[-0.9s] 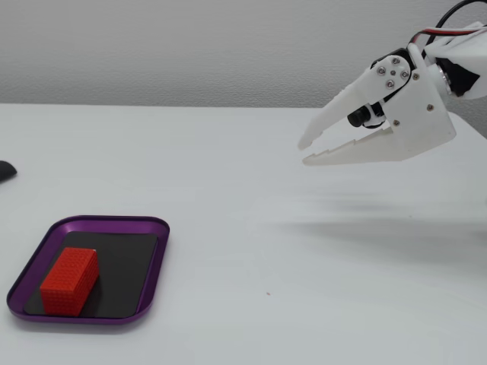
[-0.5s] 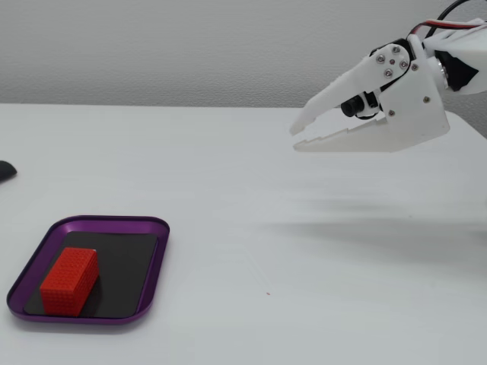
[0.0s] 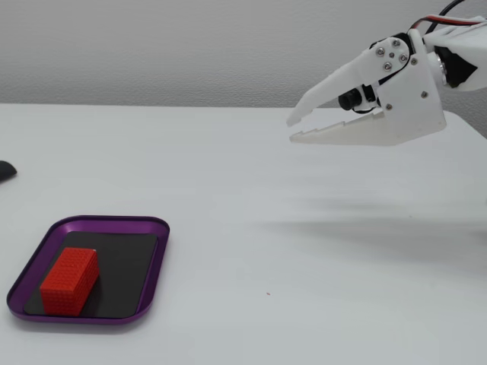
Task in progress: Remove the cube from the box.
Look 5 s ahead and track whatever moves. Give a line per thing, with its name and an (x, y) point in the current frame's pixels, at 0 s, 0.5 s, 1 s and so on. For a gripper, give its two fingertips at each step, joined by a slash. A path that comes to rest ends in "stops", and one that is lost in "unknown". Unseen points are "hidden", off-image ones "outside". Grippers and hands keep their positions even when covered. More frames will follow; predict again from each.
red block: (70, 281) (70, 281) (70, 281) (70, 281) (70, 281) (70, 281) (71, 280) (74, 278) (77, 276) (65, 150) (166, 159)
white robot gripper: (288, 125)/(291, 138) (285, 50)/(288, 71) (215, 51)/(238, 76) (121, 118)/(179, 148) (65, 191)/(150, 228) (28, 233)/(114, 270) (16, 255)/(95, 287) (34, 263)/(96, 286) (51, 271)/(97, 286) (38, 135)/(88, 164) (143, 143)/(188, 171)

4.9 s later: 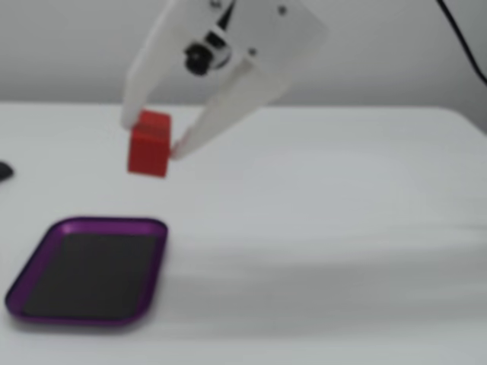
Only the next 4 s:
red block: (150, 144) (228, 221) (258, 266) (215, 270) (188, 281) stops
white robot gripper: (127, 126)/(173, 156) (208, 212)/(251, 230) (240, 236)/(283, 254) (216, 120)/(261, 152) (218, 6)/(261, 43) outside (270, 74)/(292, 149) (281, 111)/(292, 148) (288, 134)/(291, 148)

